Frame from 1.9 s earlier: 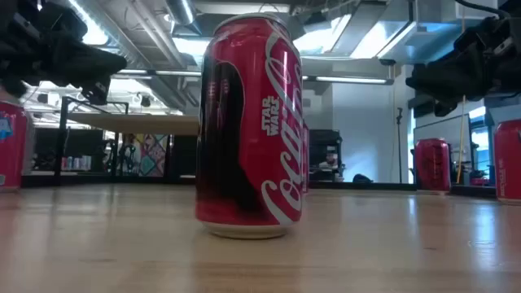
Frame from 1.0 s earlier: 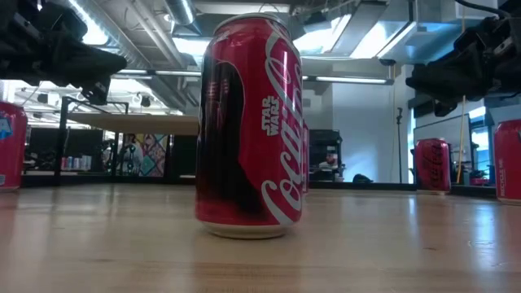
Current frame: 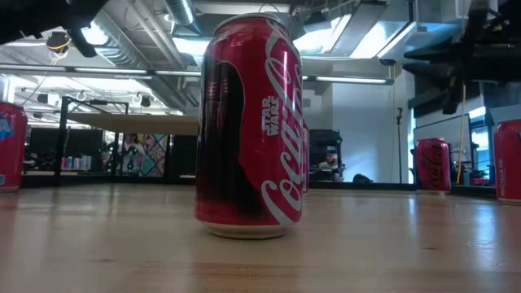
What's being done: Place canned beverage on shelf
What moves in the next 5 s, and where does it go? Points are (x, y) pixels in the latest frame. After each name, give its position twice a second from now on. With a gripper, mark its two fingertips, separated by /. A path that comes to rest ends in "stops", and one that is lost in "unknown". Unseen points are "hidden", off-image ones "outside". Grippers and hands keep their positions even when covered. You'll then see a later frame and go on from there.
robot's left gripper: outside outside outside (263, 14)/outside (290, 60)/(312, 32) (276, 85)/(306, 66) (271, 92)/(301, 74) (174, 46)/(195, 30) (106, 56)/(108, 44) (37, 95)/(25, 86) (10, 113)/outside
robot's right gripper: (403, 58)/(402, 67) (403, 59)/(403, 68) (404, 55)/(402, 64) (404, 52)/(402, 61) (403, 58)/(401, 66) (407, 58)/(404, 67) (408, 68)/(404, 76) (409, 67)/(405, 76) (405, 71)/(402, 79) (402, 78)/(401, 86) (402, 81)/(400, 89)

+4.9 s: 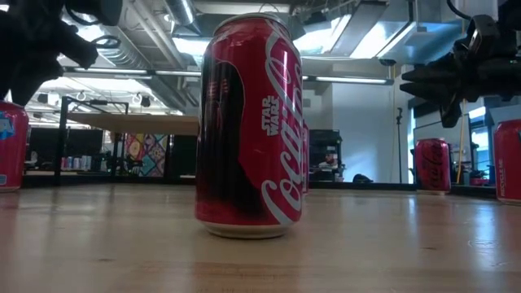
red strawberry Fanta can: (6, 146) (11, 145) (30, 130) (106, 64) (169, 32) (156, 59) (133, 82) (135, 89) stops
robot's left gripper: (16, 109)/outside (7, 120)/outside (27, 103)/(12, 94) (119, 40)/(118, 24) (162, 18)/(168, 5) (144, 42)/(148, 39) (128, 67)/(136, 64) (129, 75)/(138, 72) (126, 77)/(137, 74) (128, 71)/(140, 67) (125, 77)/(138, 73)
robot's right gripper: (402, 81)/(400, 89) (402, 81)/(400, 89) (402, 80)/(400, 88) (408, 50)/(405, 58) (408, 44)/(405, 53) (392, 77)/(392, 84) (389, 85)/(389, 92) stops

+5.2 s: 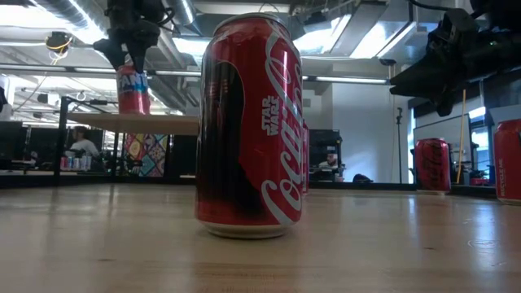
robot's left gripper: (124, 77)/(139, 72) (134, 62)/(149, 55) (179, 19)/(184, 2) outside outside outside outside outside stops
robot's right gripper: (390, 86)/(390, 93) (390, 86)/(390, 92) (388, 81)/(388, 89) (395, 48)/(392, 57) (441, 39)/(437, 47) (417, 9)/(414, 17) (480, 77)/(476, 83) (514, 107)/(500, 110) (513, 115)/(501, 114) outside outside/(518, 135)

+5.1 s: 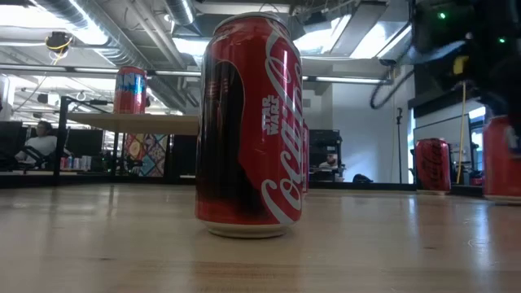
red strawberry Fanta can: (506, 160) (430, 145) (354, 131) (317, 141) (313, 147) (313, 147) (313, 147) (315, 147) (317, 147) (320, 147) (325, 148)
robot's left gripper: outside outside outside outside outside outside (313, 41)/outside (308, 95)/(339, 74) (305, 119)/(336, 98) (308, 121)/(339, 102) (307, 125)/(339, 108)
robot's right gripper: (519, 134)/(510, 135) (444, 85)/(438, 102) (357, 91)/(362, 102) (320, 114)/(334, 123) (307, 75)/(324, 97) outside/(399, 26) outside/(492, 60) (518, 35)/(488, 70) (516, 37)/(485, 71) (508, 39)/(480, 71) (508, 38)/(480, 71)

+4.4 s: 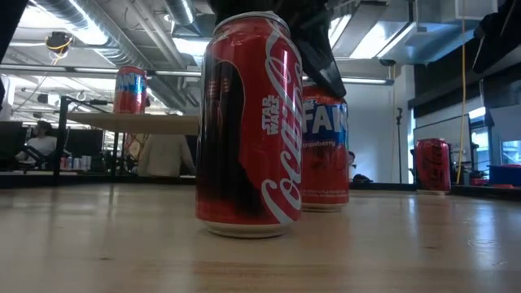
red strawberry Fanta can: (319, 147) (324, 148) (329, 148) (329, 148) (324, 142) (300, 96) (218, 8) (144, 22) (115, 46) (110, 63) (111, 74)
robot's left gripper: (303, 124)/(334, 106) (306, 123)/(338, 106) (316, 120)/(351, 98) (313, 129)/(359, 103) (311, 131)/(350, 115) (299, 69)/(325, 42) outside (141, 16)/(154, 3) (114, 42)/(128, 36) (112, 60)/(124, 54) (117, 63)/(128, 57)
robot's right gripper: (508, 39)/(480, 71) (508, 39)/(480, 71) (508, 38)/(480, 70) (503, 38)/(477, 70) (500, 35)/(474, 68) (499, 33)/(474, 67) (476, 21)/(453, 56) (455, 30)/(442, 60) (446, 31)/(437, 59) (440, 19)/(432, 53) (425, 16)/(422, 51)

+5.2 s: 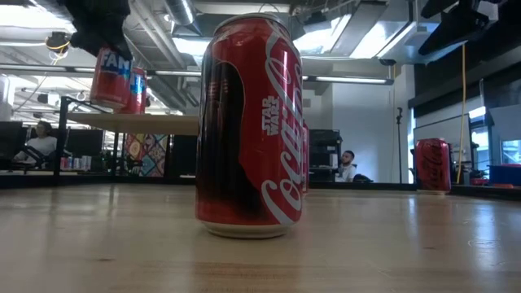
robot's left gripper: (120, 69)/(130, 61) (119, 77)/(128, 70) (118, 77)/(130, 68) (129, 32)/(143, 14) outside outside outside outside (233, 26)/outside (218, 74)/(301, 27) (220, 109)/(278, 83)
robot's right gripper: (424, 18)/(422, 53) (427, 17)/(424, 53) (427, 17)/(424, 53) (426, 16)/(424, 53) (424, 12)/(415, 46) (425, 13)/(414, 46) (426, 14)/(413, 45) (431, 15)/(415, 46) (435, 22)/(418, 50) (436, 24)/(419, 51) (435, 33)/(418, 57)

